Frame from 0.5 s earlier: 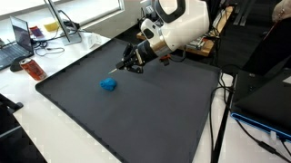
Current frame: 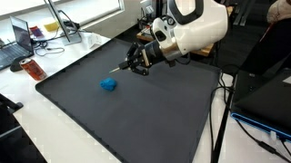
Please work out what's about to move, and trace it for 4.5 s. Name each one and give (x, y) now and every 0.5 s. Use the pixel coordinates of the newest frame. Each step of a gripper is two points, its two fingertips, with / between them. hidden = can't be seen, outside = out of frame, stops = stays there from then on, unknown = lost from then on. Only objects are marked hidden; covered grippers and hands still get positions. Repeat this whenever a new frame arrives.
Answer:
thin wooden toothpick: (115, 70) (110, 76) (104, 82) hidden hidden hidden hidden (101, 86) (103, 72) (105, 61)
gripper: (123, 66)/(124, 69) (121, 71)/(122, 74) (111, 79)/(113, 82) (108, 83)/(110, 86) (110, 85)/(112, 87) (111, 84)/(113, 86) (104, 82)/(106, 84) (98, 80)/(100, 82) (97, 64)/(99, 66) (103, 51)/(105, 52)

